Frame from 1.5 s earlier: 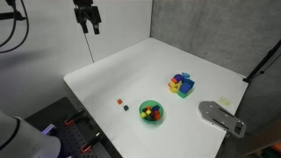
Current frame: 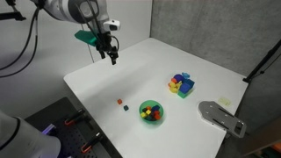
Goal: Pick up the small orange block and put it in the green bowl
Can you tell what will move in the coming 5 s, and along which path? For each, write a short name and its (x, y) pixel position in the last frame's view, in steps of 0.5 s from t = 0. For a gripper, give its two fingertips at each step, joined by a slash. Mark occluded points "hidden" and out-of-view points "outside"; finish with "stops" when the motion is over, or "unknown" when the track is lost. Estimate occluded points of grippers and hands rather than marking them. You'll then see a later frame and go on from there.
small orange block: (120, 101) (120, 101) (120, 101) (120, 101) (120, 101) (120, 101) (120, 101) (120, 101) (123, 98) (134, 97) (145, 102)
gripper: (114, 64)/(104, 59) (116, 81)/(107, 75) (118, 88)/(109, 82) (118, 93)/(110, 86) (121, 97)/(113, 90) (122, 100)/(115, 94) (122, 104)/(116, 98) (121, 103)/(118, 100) (124, 99)/(122, 97) (136, 98)/(134, 96) (147, 104)/(145, 101)

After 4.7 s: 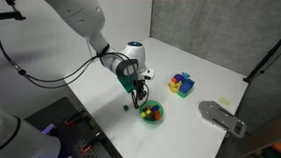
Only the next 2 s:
small orange block: (139, 97) (148, 104) (148, 108) (148, 112) (148, 115)
gripper: (141, 100)/(139, 97) (149, 106)/(146, 100) (145, 97)/(139, 86) (139, 86)/(130, 76) (139, 80)/(128, 71)

